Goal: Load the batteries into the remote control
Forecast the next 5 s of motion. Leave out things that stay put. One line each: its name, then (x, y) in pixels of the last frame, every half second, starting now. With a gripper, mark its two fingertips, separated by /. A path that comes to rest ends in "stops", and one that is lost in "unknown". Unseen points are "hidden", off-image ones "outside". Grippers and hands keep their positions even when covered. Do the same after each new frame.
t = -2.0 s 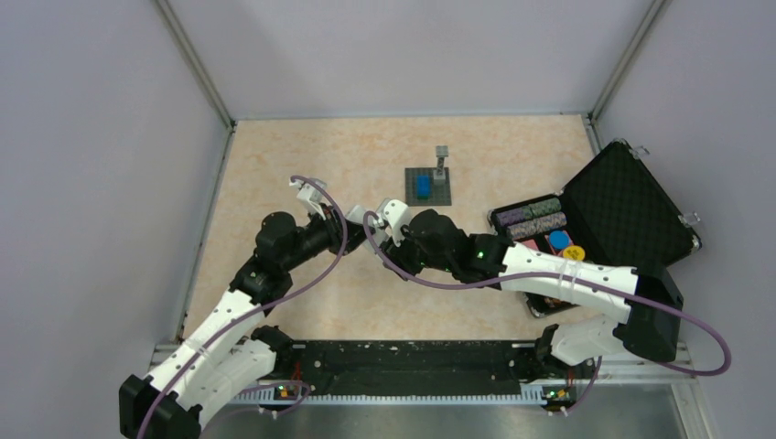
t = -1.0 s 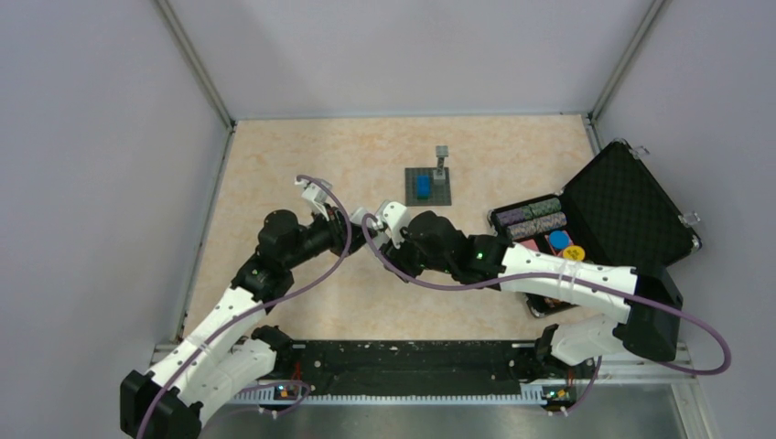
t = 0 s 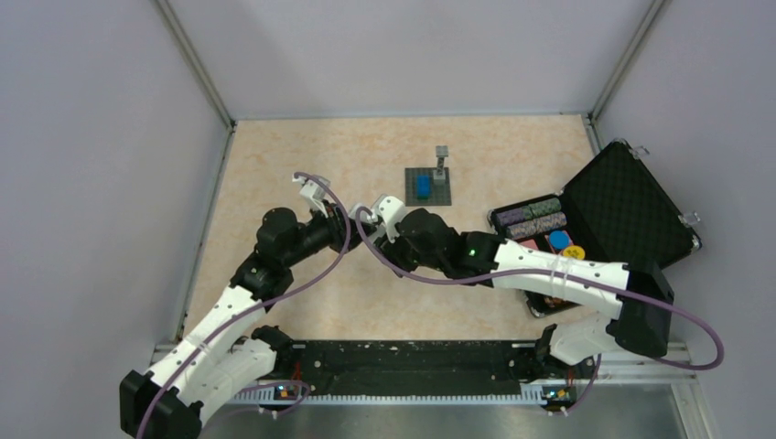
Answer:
white remote control: (371, 229) (371, 228) (371, 227) (372, 224) (374, 226) (375, 233) (369, 248) (346, 263) (309, 258) (307, 263) (306, 264)
robot's left gripper: (372, 226)/(375, 227) (372, 225)/(376, 226) (372, 225)/(376, 226) (375, 225)/(379, 224) (377, 228)/(380, 227) (380, 237)/(384, 235) (370, 242)/(373, 240) (343, 258)/(347, 256) (306, 257)/(310, 254) (302, 262)/(306, 259) (301, 264)/(304, 260)
robot's right gripper: (385, 255)/(396, 242) (384, 254)/(395, 240) (384, 254)/(395, 241) (389, 254)/(400, 242) (389, 257)/(402, 245) (378, 242)/(392, 231) (398, 228)/(412, 221) (417, 291)/(426, 285) (403, 307)/(411, 301) (411, 308)/(416, 305) (410, 312)/(416, 308)

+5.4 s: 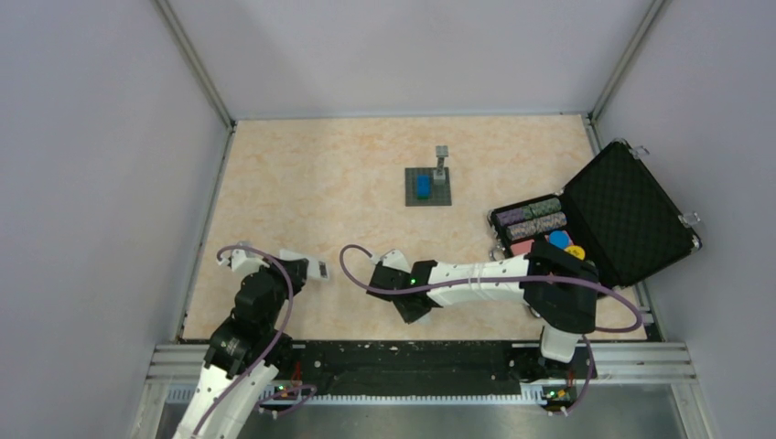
white remote control: (304, 264) (308, 256) (311, 247) (318, 226) (320, 211) stops
white battery cover: (421, 312) (411, 280) (401, 249) (368, 210) (343, 197) (338, 198) stops
robot's left gripper: (300, 264)/(304, 260) (300, 265)/(303, 262) (307, 255)/(310, 252) (319, 221)/(319, 218) (321, 208)/(320, 204) stops
robot's right gripper: (412, 313)/(416, 311) (413, 312)/(414, 312) (406, 267)/(406, 267) (363, 198)/(363, 198) (342, 188)/(342, 188) (335, 190)/(335, 190) (336, 194)/(336, 194) stops

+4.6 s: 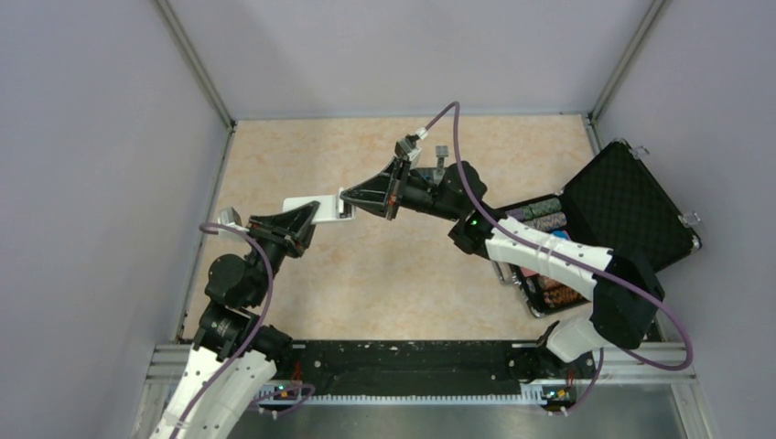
white battery cover: (341, 201) (341, 204) (344, 207) (344, 212) (346, 215) (347, 215) (347, 215) (348, 215) stops
robot's right gripper: (340, 195)/(340, 195) (340, 197)/(340, 197) (346, 202)/(346, 204) (350, 206)/(351, 208) (352, 210)/(353, 214) (353, 213)/(357, 218) (352, 212)/(356, 218) (349, 211)/(356, 218) (343, 215)/(350, 221) (345, 216)/(350, 220) (350, 214)/(354, 216)

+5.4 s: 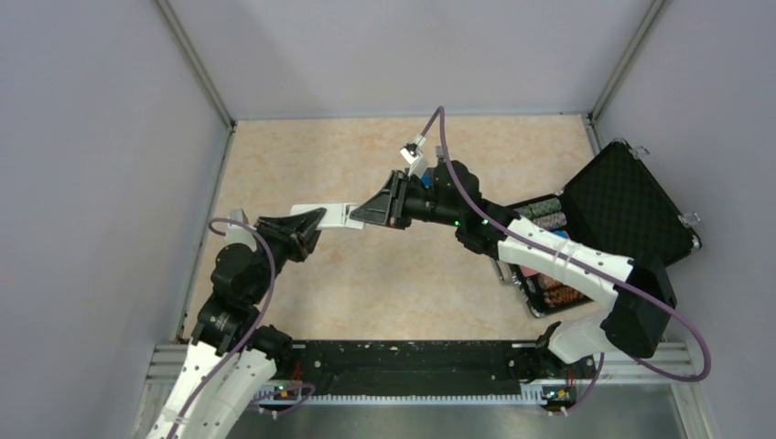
white remote control: (326, 216) (330, 215) (335, 218) (343, 226) (346, 246) (354, 261) (347, 260) (342, 258) (339, 255) stops
white battery cover: (355, 217) (358, 219) (369, 241) (391, 296) (422, 333) (432, 343) (432, 343) hidden hidden hidden hidden
robot's left gripper: (326, 214)/(324, 209) (330, 212)/(329, 207) (339, 217)/(339, 212) (344, 223)/(343, 218) (338, 240)/(339, 236) (355, 260)/(358, 257) (344, 257)/(348, 254) (338, 255)/(341, 252) stops
robot's right gripper: (352, 215)/(356, 216) (354, 216)/(359, 217) (352, 219)/(359, 221) (350, 220)/(359, 226) (384, 210)/(397, 215) (413, 285)/(426, 278) (421, 332)/(424, 319) (430, 347)/(428, 333) (431, 346)/(430, 338) (431, 343)/(430, 342) (413, 321)/(413, 320)

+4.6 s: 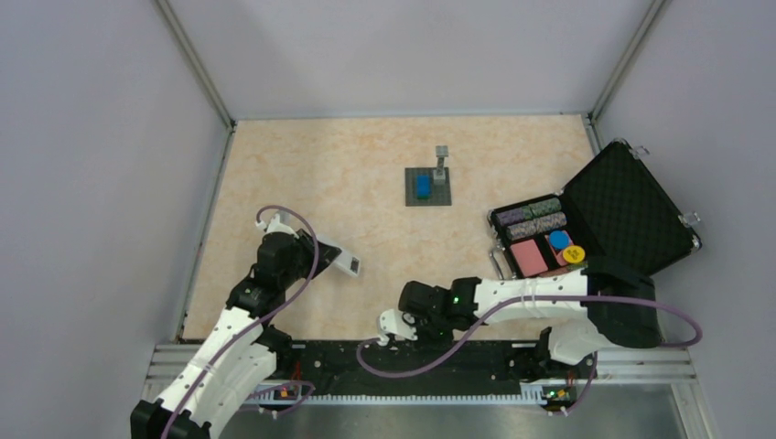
white remote control: (338, 255) (337, 252) (342, 223) (335, 210) (335, 207) (335, 206) (336, 207) (335, 207) stops
white battery cover: hidden hidden (381, 207) (366, 211) (364, 209) (364, 210) (362, 211) (361, 210) (360, 210) (356, 207) (354, 206)
robot's left gripper: (334, 253)/(338, 249) (335, 250)/(339, 246) (340, 219)/(341, 216) (335, 204)/(334, 201) (334, 203)/(334, 200) (335, 203)/(335, 200) (336, 204)/(335, 201) (334, 204)/(334, 201) (334, 204)/(333, 201) (332, 203)/(331, 200) (328, 202)/(327, 199)
robot's right gripper: (431, 342)/(430, 341) (410, 302)/(410, 301) (383, 210)/(384, 210) (366, 209)/(366, 209) (366, 205)/(366, 205) (365, 206)/(366, 206) (365, 207)/(365, 207) (364, 205)/(364, 205) (363, 207)/(363, 208) (358, 204)/(358, 205) (355, 203)/(356, 204)

